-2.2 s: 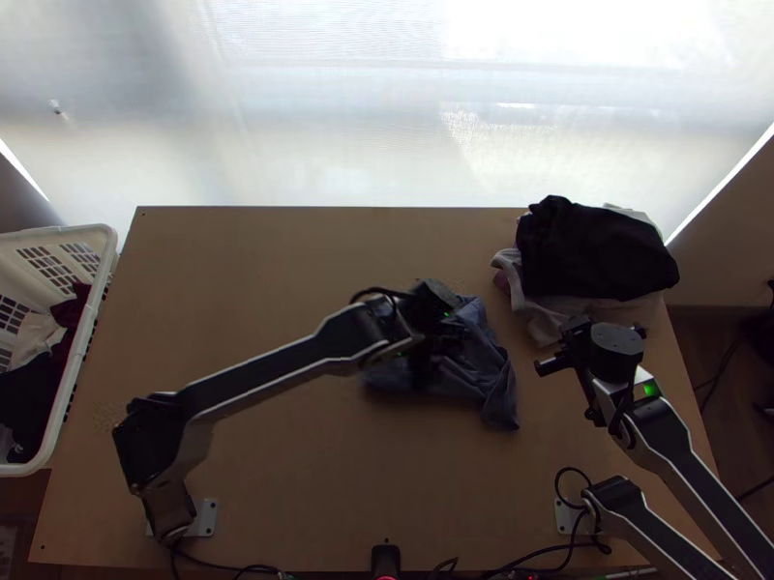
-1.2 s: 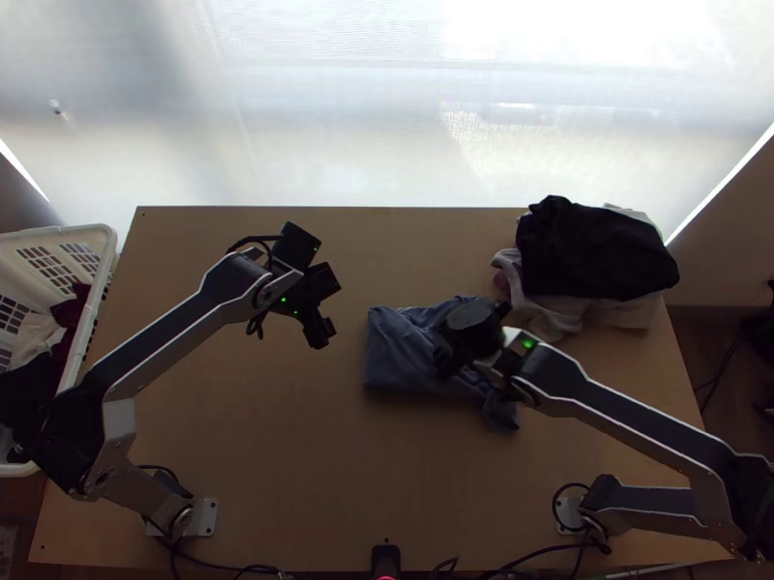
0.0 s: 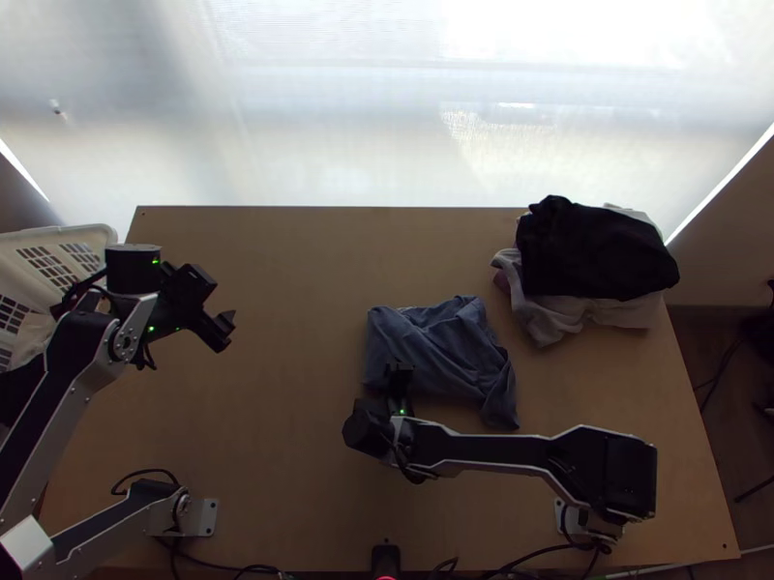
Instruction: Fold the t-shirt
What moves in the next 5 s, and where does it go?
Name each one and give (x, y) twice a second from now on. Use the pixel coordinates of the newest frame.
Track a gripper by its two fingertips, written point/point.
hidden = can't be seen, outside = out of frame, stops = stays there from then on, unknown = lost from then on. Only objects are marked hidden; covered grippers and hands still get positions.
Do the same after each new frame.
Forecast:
blue-gray t-shirt: (441, 355) (441, 354) (445, 348) (447, 342) (428, 267) (487, 192) (479, 183) (505, 176) (504, 174) (528, 198) (547, 233)
robot's left gripper: (203, 283)/(236, 316) (182, 288)/(216, 320) (168, 289)/(203, 321) (153, 285)/(190, 316) (149, 281)/(188, 313) (142, 290)/(184, 320) (134, 303)/(178, 329) (131, 309)/(176, 332) (129, 310)/(175, 330) (127, 318)/(175, 337) (128, 324)/(176, 344)
robot's right gripper: (384, 391)/(389, 357) (386, 371)/(387, 339) (398, 342)/(399, 333) (396, 306)/(396, 304) (411, 222)/(413, 220) (485, 127)/(488, 125) (503, 109)/(506, 107) (512, 100)/(516, 98) (518, 101)/(521, 100) (566, 135)/(568, 135) (601, 188)/(604, 187)

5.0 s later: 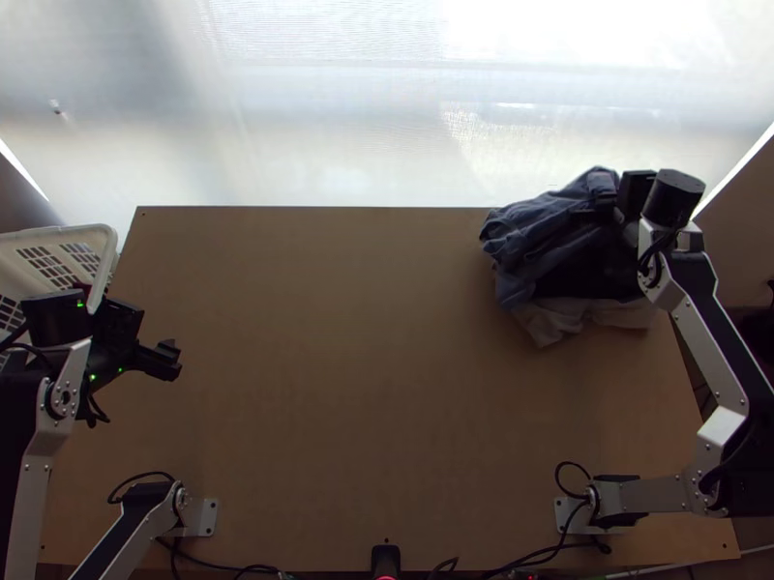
blue-gray t-shirt: (547, 233) (568, 243) (582, 250) (584, 253) (587, 255) (587, 255) (587, 255) (587, 255) (584, 260) stops
robot's left gripper: (128, 324)/(176, 344) (131, 325)/(179, 346) (135, 323)/(181, 345) (137, 325)/(183, 347) (138, 326)/(184, 348) (141, 326)/(186, 349) (138, 328)/(184, 352) (121, 335)/(170, 356) (112, 339)/(162, 359) (103, 323)/(156, 340) (127, 322)/(184, 334)
robot's right gripper: (601, 188)/(604, 187) (643, 218)/(645, 218) (653, 238)/(656, 238) (633, 249)/(670, 253) (642, 259)/(688, 264) (638, 272)/(686, 276) (653, 245)/(667, 245) (616, 227)/(616, 227) (604, 254)/(605, 254) (618, 233)/(669, 223) (597, 264)/(657, 258)

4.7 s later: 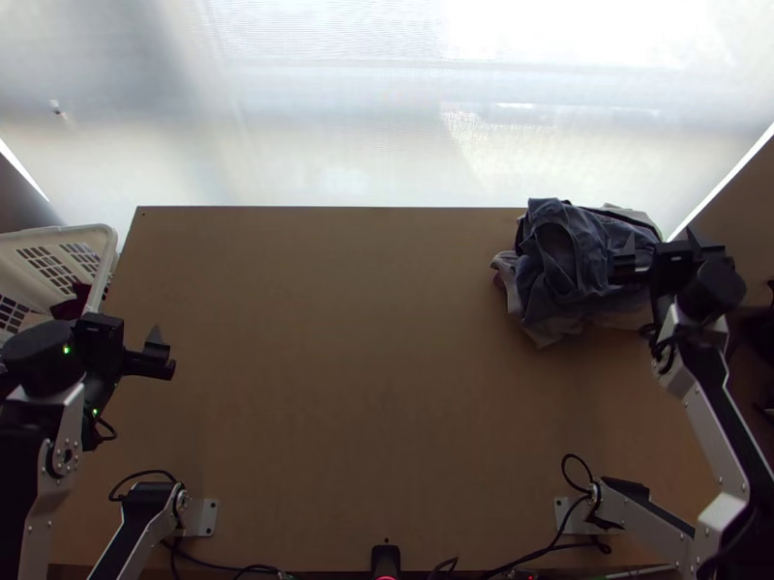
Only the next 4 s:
robot's left gripper: (106, 315)/(162, 328) (143, 335)/(197, 348) (172, 347)/(220, 361) (185, 353)/(230, 368) stops
robot's right gripper: (626, 232)/(684, 224) (578, 292)/(634, 285) (553, 333)/(603, 323) (535, 365)/(578, 346) (532, 388)/(568, 362) (558, 377)/(602, 360) (593, 360)/(647, 356) stops

